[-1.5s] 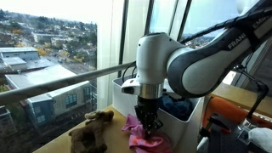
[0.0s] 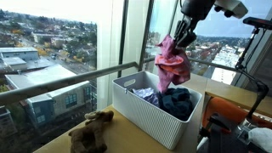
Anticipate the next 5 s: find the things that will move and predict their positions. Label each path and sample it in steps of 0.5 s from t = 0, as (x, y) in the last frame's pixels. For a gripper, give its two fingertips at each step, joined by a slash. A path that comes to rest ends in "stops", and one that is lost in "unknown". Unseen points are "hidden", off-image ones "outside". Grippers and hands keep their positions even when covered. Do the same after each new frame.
pink cloth: (172, 65) (172, 91) (172, 105) (171, 103) stops
brown plush animal: (90, 133) (90, 133) (90, 133) (90, 133) (90, 133) (90, 133) (90, 133) (90, 133) (88, 133) (87, 134) (84, 135)
gripper: (173, 52)/(173, 54) (171, 93)/(171, 95) (167, 110)/(167, 112) (164, 100)/(164, 109) (155, 78)/(153, 93) (126, 79)/(121, 94) (102, 91)/(94, 106) (91, 114)/(82, 132) (88, 121)/(79, 140) (85, 128)/(80, 138) (82, 133)/(82, 133)

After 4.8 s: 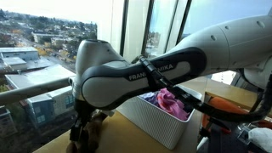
pink cloth: (171, 101) (171, 101) (171, 101) (171, 101) (171, 101) (172, 103) (175, 106) (179, 110) stops
brown plush animal: (86, 134) (80, 135) (61, 121) (72, 86) (115, 73) (144, 84) (165, 98) (168, 103) (166, 100) stops
gripper: (83, 131)/(81, 134) (76, 133)/(76, 133) (55, 117)/(55, 117) (68, 79)/(68, 79) (109, 67)/(109, 67) (141, 72)/(141, 72) (160, 97)/(160, 97) (162, 101)/(159, 105) (162, 89)/(157, 100) (162, 81)/(157, 92) (162, 81)/(157, 92)

